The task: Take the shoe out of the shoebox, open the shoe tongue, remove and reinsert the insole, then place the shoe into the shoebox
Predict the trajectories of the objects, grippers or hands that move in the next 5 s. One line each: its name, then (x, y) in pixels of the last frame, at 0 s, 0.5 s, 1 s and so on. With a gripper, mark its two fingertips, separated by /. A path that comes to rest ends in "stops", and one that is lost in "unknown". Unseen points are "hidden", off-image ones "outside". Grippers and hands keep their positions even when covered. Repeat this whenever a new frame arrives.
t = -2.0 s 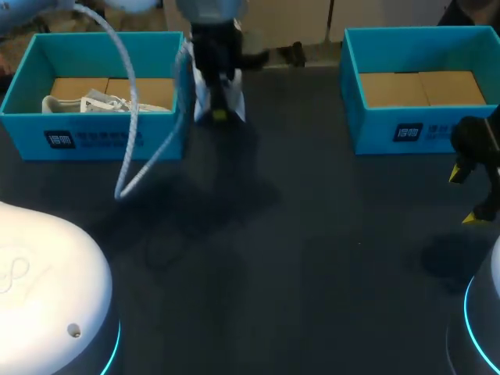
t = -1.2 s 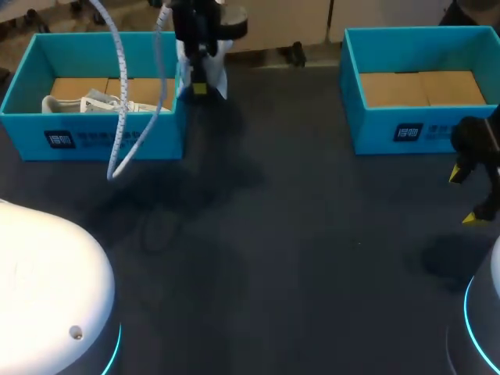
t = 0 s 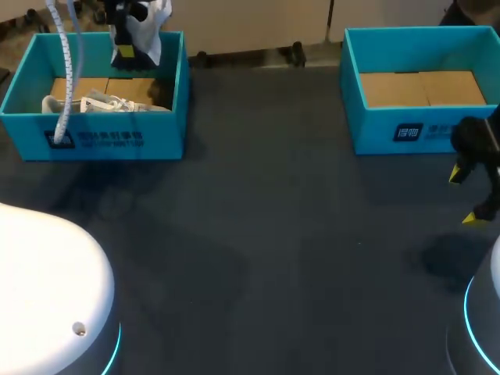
white and beige sneaker: (140, 26) (132, 21) (125, 16) (100, 13) (82, 10) (83, 8) (84, 9) (83, 12) (82, 15) stops
robot's left gripper: (130, 52)/(129, 56) (112, 44)/(110, 47) (107, 40)/(105, 43) (76, 38)/(73, 41) (53, 32)/(49, 35) (50, 26)/(45, 29) (45, 30)/(40, 33) (45, 37)/(40, 40) (41, 36)/(36, 38) (28, 37)/(22, 38) (28, 36)/(21, 37)

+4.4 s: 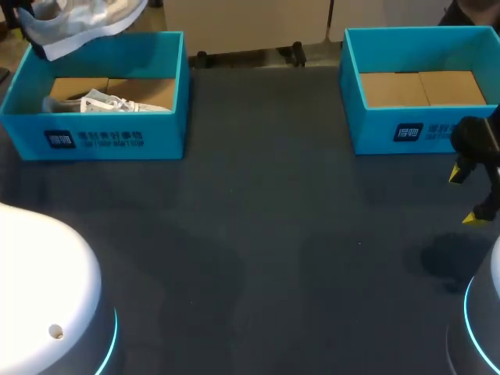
white and beige sneaker: (81, 17) (80, 18) (79, 18) (79, 19) (80, 22) (84, 34) (87, 38) (89, 40) (92, 45) (98, 55) (102, 63)
robot's left gripper: (30, 36)/(24, 37) (28, 38)/(22, 40) (24, 38)/(17, 39) (22, 35)/(16, 36) (24, 35)/(17, 36) (27, 42)/(21, 42) (28, 44)/(22, 44) (31, 43)/(24, 42) (37, 48)/(30, 48) (42, 58)/(36, 57) (48, 68)/(42, 68)

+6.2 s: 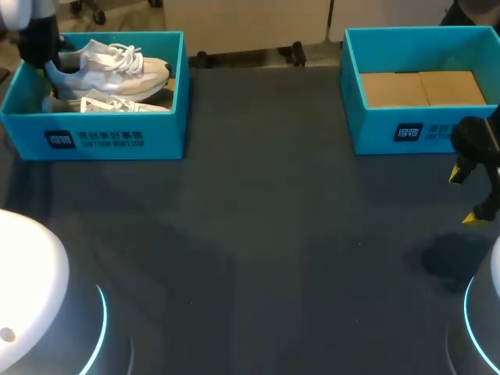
white and beige sneaker: (109, 73) (113, 79) (115, 81) stops
robot's left gripper: (53, 77)/(47, 76) (59, 83)/(54, 82) (62, 85)/(56, 84) (65, 85)/(59, 84) (76, 82)/(47, 80) (74, 69)/(39, 68) (65, 52)/(29, 51) (58, 55)/(20, 54) (54, 70)/(15, 69) (56, 83)/(17, 81) (59, 100)/(21, 98)

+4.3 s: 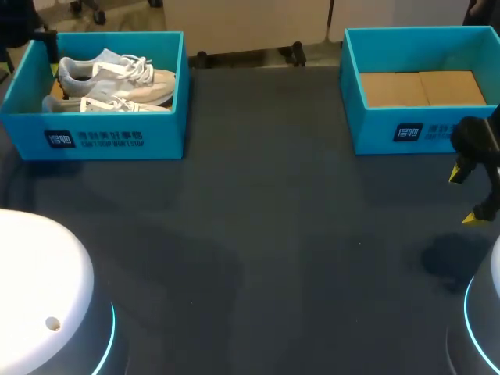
white sneaker with black logo: (107, 116) (107, 116) (107, 116) (108, 116) (109, 116) (110, 115) (109, 113) (103, 112) (99, 103) (95, 89) (88, 72)
robot's left gripper: (53, 74)/(14, 73) (56, 93)/(17, 92) (65, 110)/(28, 108) (66, 120)/(34, 118) (65, 127)/(40, 126) (54, 125)/(46, 125) (52, 119)/(44, 119) (46, 119)/(39, 119) (42, 110)/(36, 110) (36, 97)/(30, 97) (25, 78)/(19, 78)

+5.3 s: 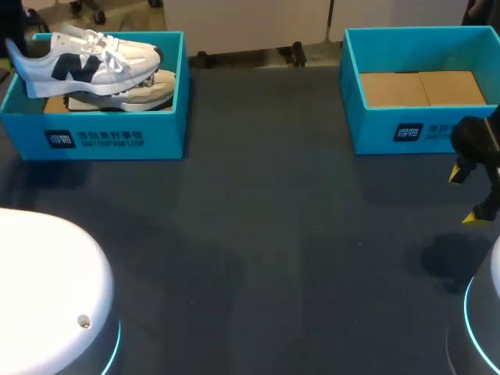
white sneaker with black logo: (85, 64) (91, 65) (96, 67) (113, 96) (138, 145) (156, 176) (186, 210) (215, 238) (237, 257) (259, 275) (275, 285)
robot's left gripper: (19, 69)/(12, 69) (15, 67)/(8, 68) (25, 67)/(18, 67) (29, 92)/(21, 92) (52, 151)/(43, 153) (77, 188)/(69, 190) (99, 211)/(91, 212) (123, 224)/(116, 224) (154, 243)/(146, 243) (179, 257)/(172, 257) (199, 261)/(193, 260)

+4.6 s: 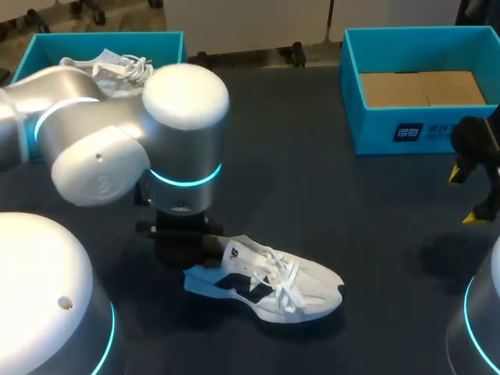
white sneaker with black logo: (263, 279) (278, 287) (287, 291) stops
robot's left gripper: (182, 258)/(175, 258) (204, 262)/(197, 262) (218, 264)/(207, 263) (238, 252)/(193, 256) (201, 214)/(154, 229) (178, 212)/(135, 236) (153, 210)/(122, 242) (148, 217)/(123, 251) (140, 225)/(116, 256) (146, 230)/(127, 262) (161, 232)/(142, 264)

